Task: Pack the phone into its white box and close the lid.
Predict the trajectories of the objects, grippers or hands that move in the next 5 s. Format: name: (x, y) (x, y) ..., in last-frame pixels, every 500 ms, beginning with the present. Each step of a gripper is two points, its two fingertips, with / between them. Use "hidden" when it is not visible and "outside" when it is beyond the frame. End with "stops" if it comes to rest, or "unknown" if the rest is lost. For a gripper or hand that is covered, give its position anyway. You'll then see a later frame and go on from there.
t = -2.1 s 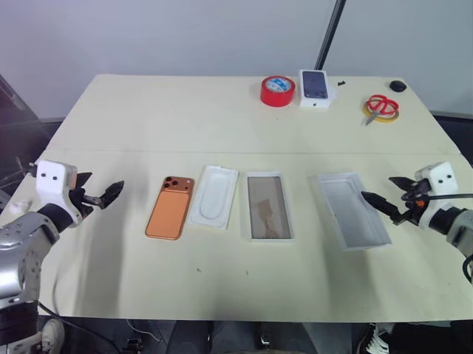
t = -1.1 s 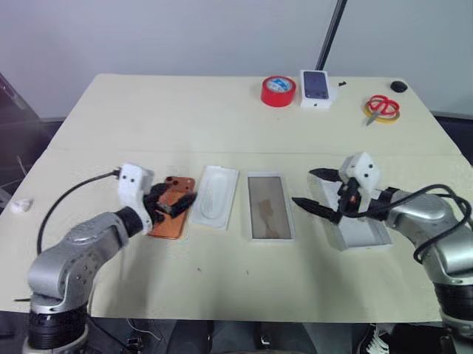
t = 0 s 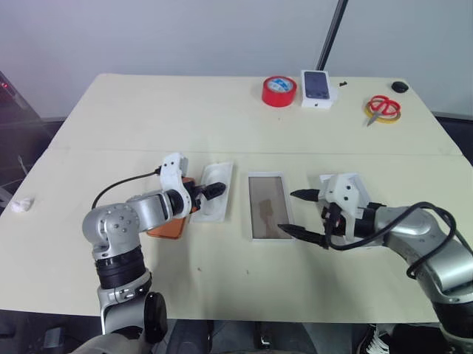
white moulded insert tray: (212, 192) (215, 194) (216, 194) (219, 192) (212, 179) (211, 170) (227, 179) (238, 191) (239, 191) stops
white box base with brown interior: (269, 206) (269, 206) (269, 206) (269, 206) (261, 204) (247, 198) (241, 190) stops
left gripper: (225, 185)/(210, 192) (224, 185)/(209, 191) (219, 187)/(208, 192) (211, 189)/(206, 193) (199, 178)/(197, 182) (198, 169)/(195, 174) (214, 176)/(211, 184) (225, 182)/(220, 190) (211, 178)/(201, 180) (190, 224)/(172, 203) (192, 222)/(174, 202)
right gripper: (278, 225)/(290, 194) (276, 226)/(288, 194) (273, 234)/(283, 200) (271, 251)/(276, 215) (259, 249)/(261, 231) (249, 229)/(252, 219) (264, 215)/(268, 193) (267, 209)/(273, 191) (248, 208)/(250, 205) (234, 225)/(236, 223) (234, 211)/(235, 209)

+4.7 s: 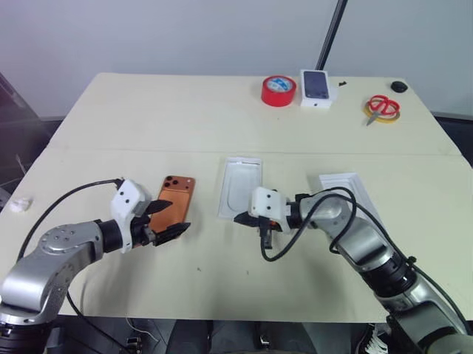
orange phone: (171, 207) (171, 207) (171, 207) (171, 207) (171, 207) (171, 207) (174, 208) (175, 209) (170, 196) (192, 184) (234, 181)
left gripper: (191, 223)/(173, 203) (194, 221)/(174, 201) (179, 211)/(158, 199) (164, 202)/(141, 197) (162, 200)/(139, 201) (178, 206)/(155, 209) (186, 208)/(163, 212) (181, 209)/(167, 212) (168, 194)/(162, 198) (188, 182)/(183, 186) (231, 176)/(225, 181)
right gripper: (234, 220)/(235, 218) (234, 205)/(236, 203) (224, 196)/(226, 194) (214, 187)/(215, 185) (201, 189)/(203, 187) (190, 203)/(191, 200) (190, 205)/(191, 202) (190, 206)/(191, 203) (197, 194)/(199, 191) (237, 187)/(238, 184) (293, 187)/(296, 186)

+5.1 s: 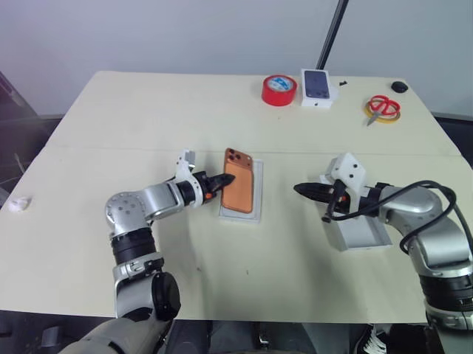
orange phone: (238, 181) (241, 187) (242, 189) (266, 201) (290, 214) (304, 221) stops
white moulded insert tray: (242, 189) (242, 189) (242, 189) (266, 201) (290, 214) (304, 221) stops
white box base with brown interior: (242, 190) (242, 190) (242, 190) (266, 203) (290, 215) (304, 221) stops
white box lid with orange phone picture: (353, 211) (353, 211) (353, 211) (355, 212) (358, 214) (361, 214) (363, 214) (362, 214) (352, 169) (272, 189) (263, 203)
left gripper: (235, 176)/(230, 181) (248, 171)/(226, 178) (201, 179)/(194, 195) (233, 195)/(228, 204) (265, 212)/(262, 213) (278, 218)/(276, 216) (264, 219)/(262, 217) (264, 231)/(262, 229) (248, 216)/(246, 214) (227, 193)/(225, 191) (249, 198)/(246, 196)
right gripper: (293, 188)/(296, 187) (288, 187)/(290, 187) (275, 187)/(276, 184) (295, 200)/(296, 198) (314, 214)/(316, 211) (328, 221)/(330, 216) (337, 217)/(347, 217) (334, 218)/(342, 220) (331, 172)/(336, 174) (258, 189)/(264, 191) (259, 185)/(265, 188)

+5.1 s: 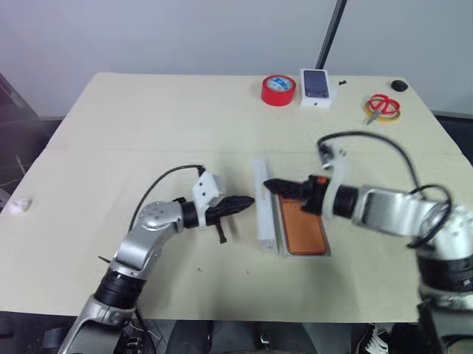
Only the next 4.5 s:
white box lid with orange phone picture: (266, 204) (289, 212) (288, 212) (294, 210) (302, 213) (307, 218) (307, 219) (307, 219) (304, 219) (301, 219)
left gripper: (255, 200)/(253, 198) (282, 209)/(279, 206) (257, 201)/(255, 198) (268, 207)/(265, 205) (277, 211)/(274, 208) (282, 214)/(280, 212) (282, 218)/(279, 216) (282, 210)/(280, 208) (286, 205)/(283, 203) (273, 195)/(271, 192)
right gripper: (263, 183)/(269, 186) (308, 187)/(313, 190) (313, 203)/(315, 201) (314, 204)/(317, 201) (321, 208)/(323, 205) (326, 213)/(327, 210) (327, 216)/(328, 213) (333, 218)/(335, 215) (327, 233)/(329, 231) (323, 229)/(324, 227)

